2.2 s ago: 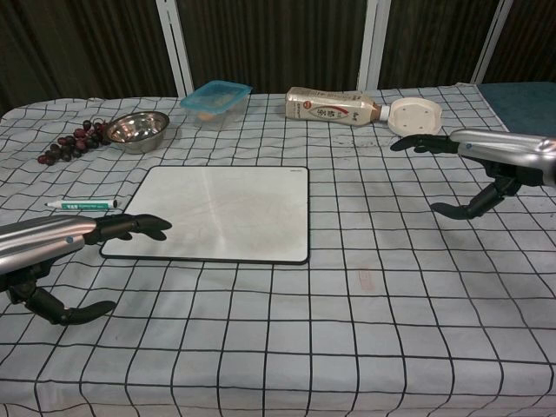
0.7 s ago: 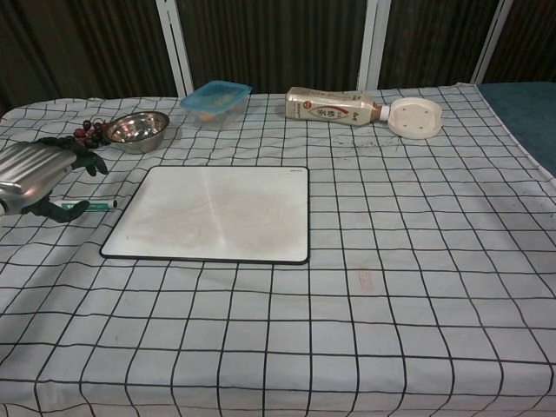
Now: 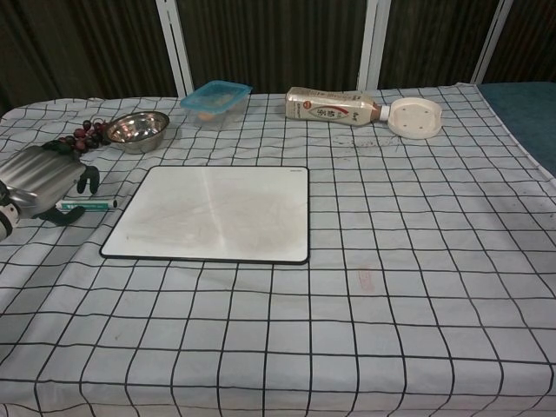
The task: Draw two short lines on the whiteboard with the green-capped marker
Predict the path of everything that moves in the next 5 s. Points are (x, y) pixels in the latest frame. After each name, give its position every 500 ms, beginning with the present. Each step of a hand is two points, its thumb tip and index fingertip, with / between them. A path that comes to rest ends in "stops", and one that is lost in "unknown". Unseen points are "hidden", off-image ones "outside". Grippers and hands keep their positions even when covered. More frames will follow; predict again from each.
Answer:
green and white marker: (83, 205) (82, 206) (83, 201) (109, 179) (168, 156) (212, 165) (211, 180) (209, 196) (200, 200) (183, 200) (184, 190)
left robot hand: (84, 208)/(94, 193) (89, 212)/(94, 200) (92, 206)/(95, 194) (117, 184)/(117, 167) (174, 159)/(171, 140) (218, 167)/(212, 154) (216, 183)/(211, 170) (216, 199)/(212, 186) (207, 203)/(204, 190) (190, 202)/(187, 190) (194, 191)/(190, 178)

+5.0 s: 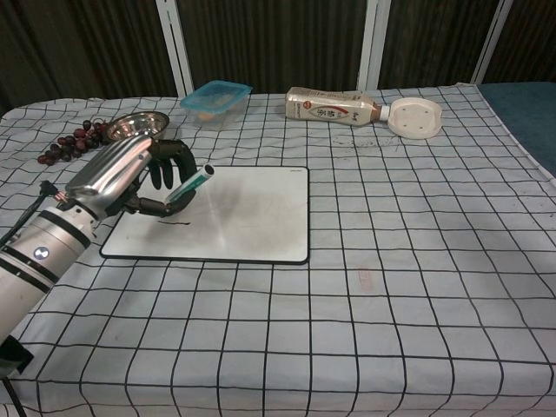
green and white marker: (184, 190) (211, 198) (221, 203) (215, 205) (201, 205) (184, 201) (154, 184) (67, 167) (36, 203) (42, 210) (42, 210)
left robot hand: (194, 191)/(190, 178) (221, 200)/(215, 188) (231, 205)/(225, 193) (225, 207)/(219, 195) (210, 207)/(205, 195) (194, 203)/(188, 191) (165, 185)/(159, 173) (80, 170)/(74, 157) (46, 206)/(50, 187) (41, 209)/(59, 170) outside

